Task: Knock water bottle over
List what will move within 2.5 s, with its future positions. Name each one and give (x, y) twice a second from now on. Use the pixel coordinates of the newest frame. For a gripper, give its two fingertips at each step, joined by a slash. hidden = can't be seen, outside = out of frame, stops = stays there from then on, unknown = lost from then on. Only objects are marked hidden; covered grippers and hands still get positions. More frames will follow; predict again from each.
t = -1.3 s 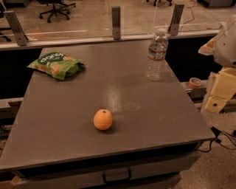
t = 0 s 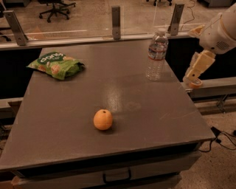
clear plastic water bottle: (157, 56) (157, 56) (157, 56) (135, 62) (124, 73) (119, 82)
robot gripper: (185, 81)/(188, 33) (173, 80)/(175, 37) (161, 79)/(162, 41) (148, 83)/(145, 43) (136, 86)/(131, 44) (129, 87)/(123, 46)

